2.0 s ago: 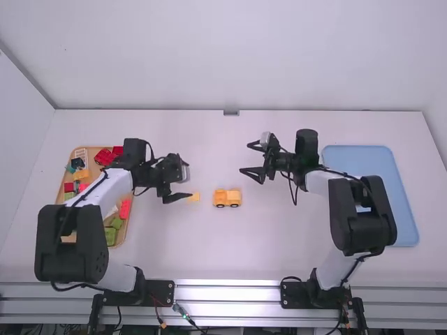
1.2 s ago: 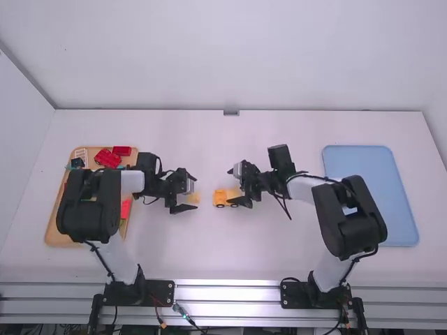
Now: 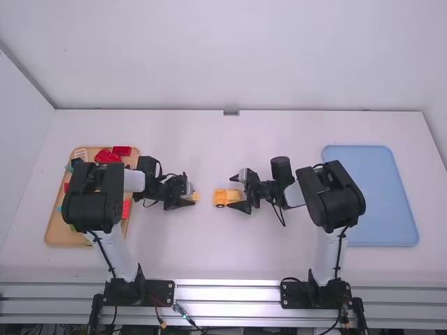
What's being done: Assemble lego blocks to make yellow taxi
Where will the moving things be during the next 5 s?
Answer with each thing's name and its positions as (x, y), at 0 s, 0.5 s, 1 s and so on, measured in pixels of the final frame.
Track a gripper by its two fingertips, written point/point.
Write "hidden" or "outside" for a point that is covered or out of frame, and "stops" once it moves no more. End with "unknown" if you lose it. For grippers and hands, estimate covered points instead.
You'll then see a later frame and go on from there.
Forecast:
small yellow lego brick: (193, 197) (193, 196) (196, 191) (219, 193) (219, 192) (218, 194) (218, 196) stops
robot's left gripper: (194, 192)/(195, 203) (194, 193)/(194, 201) (197, 188)/(197, 196) (219, 189)/(219, 197) (219, 188)/(220, 196) (220, 193)/(220, 201) stops
robot's right gripper: (228, 204)/(230, 180) (226, 205)/(229, 180) (225, 207)/(229, 183) (229, 207)/(231, 187) (230, 207)/(230, 190) (230, 206)/(230, 191) stops

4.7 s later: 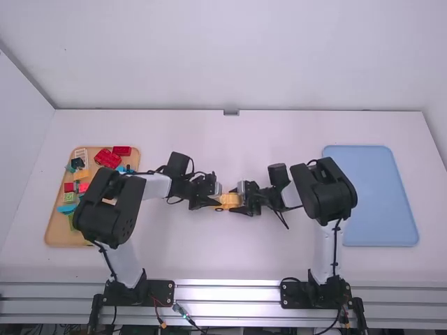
robot's left gripper: (221, 196)/(220, 203) (221, 191)/(220, 212) (219, 183)/(218, 207) (220, 197)/(220, 197) (222, 199)/(222, 199) (221, 200)/(221, 200) (211, 171)/(216, 197) (161, 141)/(183, 159) (103, 134)/(137, 133) (65, 123)/(99, 114) (63, 155)/(89, 140)
robot's right gripper: (230, 209)/(229, 194) (229, 210)/(229, 194) (228, 209)/(228, 193) (228, 209)/(228, 193) (228, 209)/(228, 193) (228, 209)/(228, 193) (229, 208)/(228, 192) (230, 211)/(231, 187) (237, 197)/(243, 172) (237, 193)/(244, 168) (237, 193)/(244, 168)

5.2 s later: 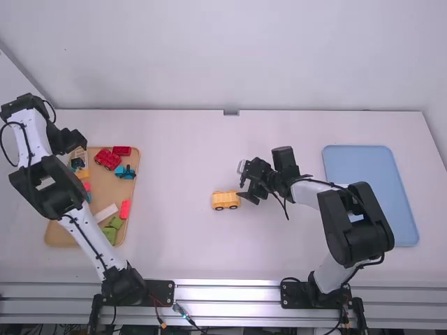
orange-yellow lego roof brick: (81, 174) (81, 174) (82, 174) (83, 174) (83, 174) (83, 174) (83, 174) (84, 175) (84, 176) (82, 173) (100, 168)
robot's left gripper: (60, 167)/(85, 150) (58, 177)/(77, 156) (68, 182)/(79, 168) (73, 182)/(81, 171) (73, 180)/(79, 168) (76, 179)/(81, 167) (83, 181)/(86, 172) (85, 180)/(87, 172) (86, 180)/(88, 173) (87, 182)/(89, 176) (85, 165)/(89, 158)

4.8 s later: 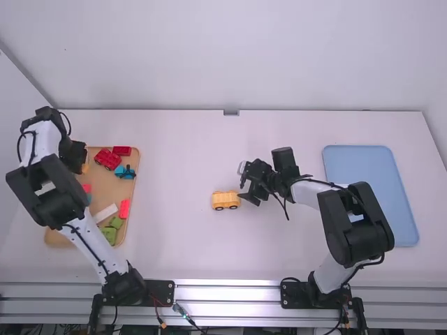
orange-yellow lego roof brick: (80, 169) (130, 167) (177, 174) (188, 193) (190, 201) stops
robot's left gripper: (79, 173)/(82, 167) (122, 165)/(127, 159) (174, 178)/(180, 181) (186, 195)/(185, 203) (188, 197)/(188, 204) (190, 195)/(191, 204) (190, 188)/(192, 213) (191, 165)/(197, 189) (198, 159)/(204, 184) (197, 173)/(197, 199) (198, 183)/(198, 210)
robot's right gripper: (238, 194)/(245, 169) (238, 194)/(245, 169) (237, 191)/(245, 166) (236, 187)/(245, 162) (235, 185)/(245, 161) (235, 185)/(245, 162) (235, 185)/(245, 162) (235, 186)/(245, 161) (235, 188)/(242, 162) (222, 197)/(226, 170) (222, 198)/(226, 170)

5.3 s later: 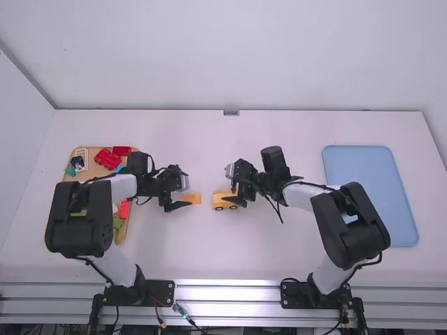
robot's left gripper: (189, 177)/(192, 203) (187, 184)/(191, 209) (190, 187)/(192, 202) (196, 191)/(197, 203) (190, 191)/(192, 204) (193, 194)/(194, 201) (193, 193)/(194, 202) (195, 192)/(196, 203) (195, 194)/(196, 201) (193, 192)/(194, 199) (198, 189)/(199, 196)
robot's right gripper: (222, 198)/(226, 170) (228, 203)/(229, 176) (228, 205)/(229, 179) (228, 205)/(228, 179) (228, 205)/(228, 179) (228, 205)/(228, 179) (229, 208)/(229, 182) stops

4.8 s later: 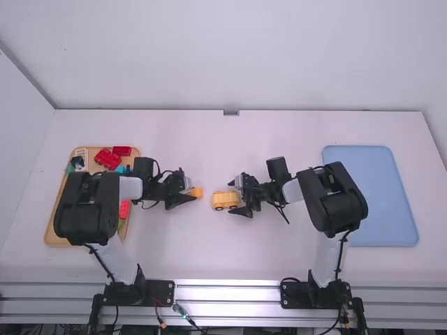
orange-yellow lego roof brick: (194, 193) (204, 193) (213, 193) (221, 193) (223, 194) (224, 196) (225, 196) stops
robot's left gripper: (195, 190)/(196, 197) (207, 191)/(208, 198) (218, 187)/(218, 195) (224, 191)/(224, 199) (225, 190)/(226, 198) (226, 192)/(227, 199) (227, 193)/(228, 201) (230, 194)/(230, 202) stops

